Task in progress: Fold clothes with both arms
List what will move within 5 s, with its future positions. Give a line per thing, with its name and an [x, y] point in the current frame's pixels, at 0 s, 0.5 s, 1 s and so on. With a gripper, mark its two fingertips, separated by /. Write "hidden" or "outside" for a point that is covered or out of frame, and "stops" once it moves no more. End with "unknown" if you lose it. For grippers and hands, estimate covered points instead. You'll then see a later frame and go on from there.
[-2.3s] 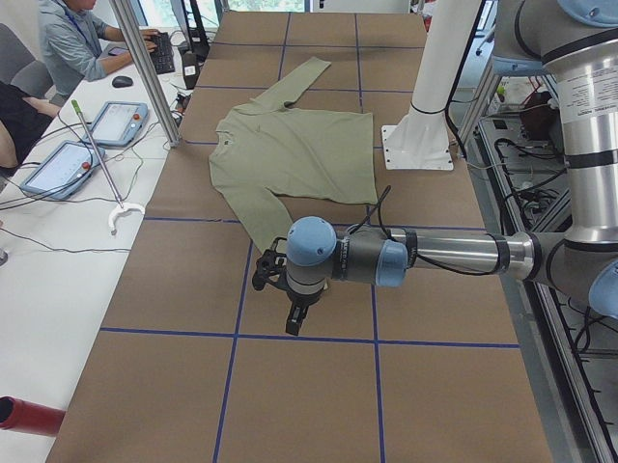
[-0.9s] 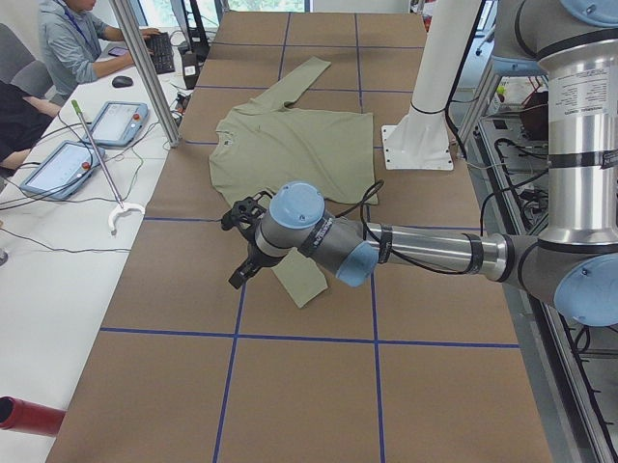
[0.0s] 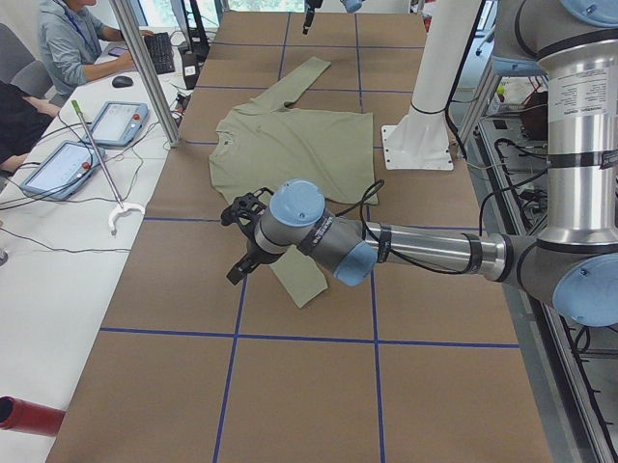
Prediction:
robot's right gripper: [306, 37]/[306, 31] [310, 53]/[311, 49] [308, 59]/[309, 55] [309, 61]/[310, 57] [312, 62]/[312, 57] [313, 62]/[313, 58] [312, 58]/[312, 58] [307, 48]/[307, 47] [287, 39]/[287, 39] [266, 49]/[267, 48] [249, 97]/[249, 97]

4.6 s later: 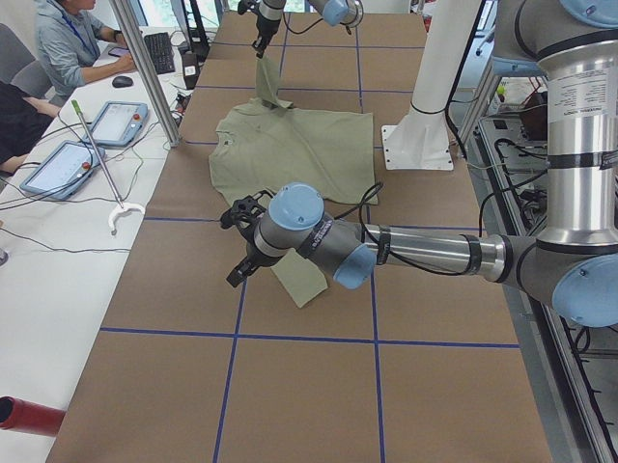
robot's left gripper: [236, 280]/[263, 257] [237, 282]/[263, 259] [238, 284]/[264, 260] [238, 284]/[264, 261] [237, 283]/[264, 260] [246, 279]/[272, 257] [272, 284]/[296, 262] [286, 288]/[306, 271] [301, 284]/[319, 265] [313, 289]/[329, 271] [315, 293]/[329, 278]
robot's right gripper: [261, 57]/[261, 57] [251, 110]/[251, 110] [264, 130]/[264, 130] [257, 136]/[258, 135] [243, 134]/[254, 123] [232, 110]/[241, 97] [251, 73]/[253, 62] [281, 42]/[277, 32] [290, 31]/[285, 22] stops

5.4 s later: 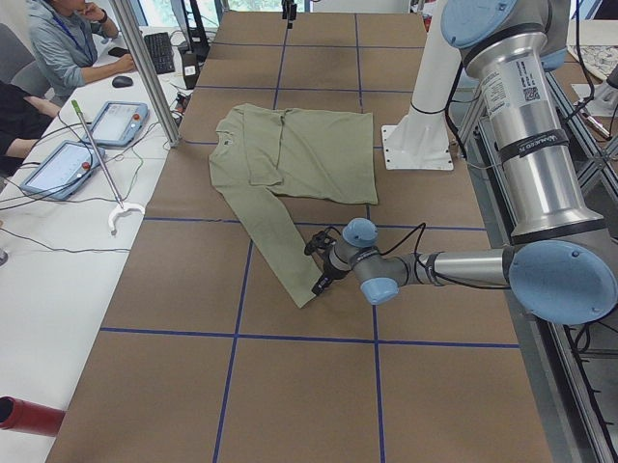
olive green long-sleeve shirt: [287, 166] [287, 166] [287, 165] [287, 163] [287, 160] [288, 157] [289, 154] stops
robot's left gripper: [316, 292]/[328, 278] [317, 291]/[327, 280] [318, 276]/[318, 276] [288, 242]/[289, 241] [244, 182]/[244, 181] [229, 128]/[229, 127] [249, 107]/[249, 107] [271, 107]/[271, 106] [281, 104]/[287, 98] [277, 108]/[290, 94] [260, 133]/[275, 119]
robot's right gripper: [290, 30]/[285, 21] [290, 30]/[285, 21] [290, 30]/[285, 21] [290, 30]/[285, 21] [290, 30]/[285, 21] [290, 30]/[285, 21] [290, 30]/[285, 21] [289, 29]/[285, 21] [289, 29]/[285, 21] [287, 31]/[282, 23] [286, 53]/[281, 44]

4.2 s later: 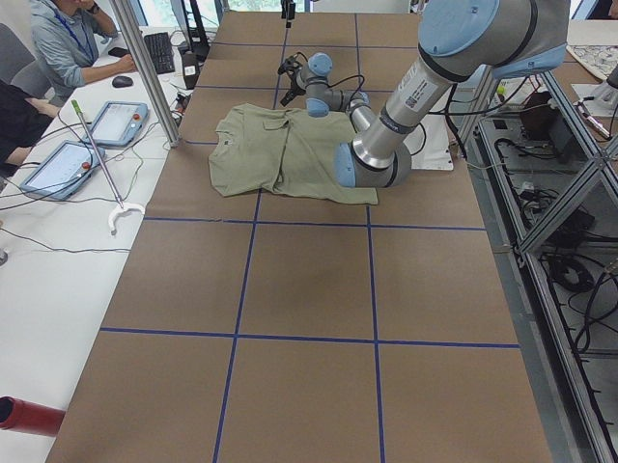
robot's left gripper: [282, 104]/[293, 93] [269, 119]/[282, 104] [259, 138]/[274, 124] [260, 149]/[277, 134] [260, 153]/[278, 138] stops
robot's right gripper: [289, 29]/[284, 21] [287, 37]/[281, 29] [285, 67]/[282, 57] [274, 105]/[273, 91] [281, 126]/[278, 111] [288, 130]/[284, 121] [287, 128]/[284, 122] [283, 121]/[283, 121] [283, 111]/[283, 111] [285, 112]/[282, 105] [283, 109]/[280, 96]

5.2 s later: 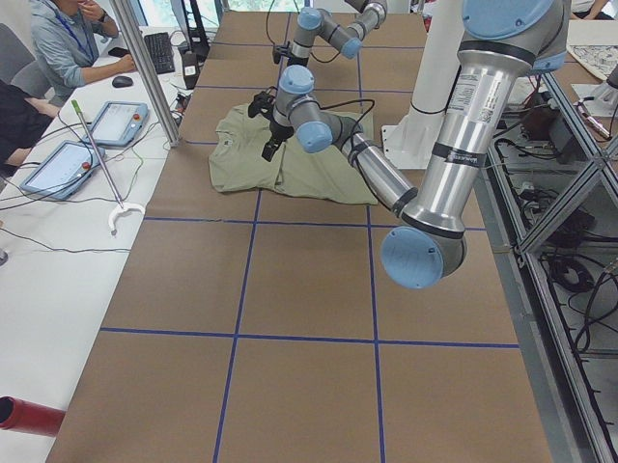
robot's left gripper: [269, 160]/[283, 142] [307, 167]/[313, 144] [348, 181]/[345, 163] [367, 198]/[362, 182] [371, 203]/[367, 187] [374, 205]/[370, 190] [375, 204]/[371, 190] [375, 205]/[372, 191] [375, 203]/[372, 193] [373, 199]/[373, 196] [373, 184]/[372, 183]
robot's right gripper: [291, 101]/[289, 90] [324, 95]/[325, 88] [349, 102]/[351, 96] [352, 103]/[355, 97] [353, 103]/[355, 97] [352, 103]/[354, 97] [352, 104]/[354, 97] [352, 104]/[354, 98] [352, 105]/[354, 98] [351, 108]/[354, 101] [353, 111]/[358, 106]

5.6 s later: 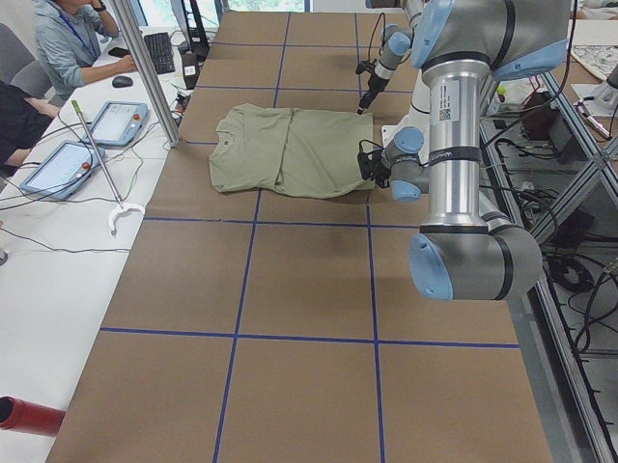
olive green long-sleeve shirt: [292, 150] [292, 150] [292, 150] [291, 148] [291, 145] [297, 144] [306, 144] [302, 147] [296, 150] [293, 151] [290, 152]
robot's left gripper: [372, 179]/[372, 178] [372, 179]/[372, 179] [372, 180]/[372, 179] [372, 180]/[372, 179] [374, 173]/[374, 172] [393, 126]/[393, 126] [377, 115]/[376, 114] [334, 130]/[334, 129] [310, 140]/[310, 139] [284, 150]/[284, 149] [261, 178]/[261, 178]
robot's right gripper: [359, 115]/[365, 109] [362, 117]/[368, 110] [365, 119]/[370, 112] [366, 118]/[368, 115] [365, 110]/[365, 110] [371, 71]/[371, 70] [357, 60]/[358, 60] [321, 76]/[321, 75] [305, 79]/[305, 79] [291, 84]/[292, 84] [273, 99]/[274, 99]

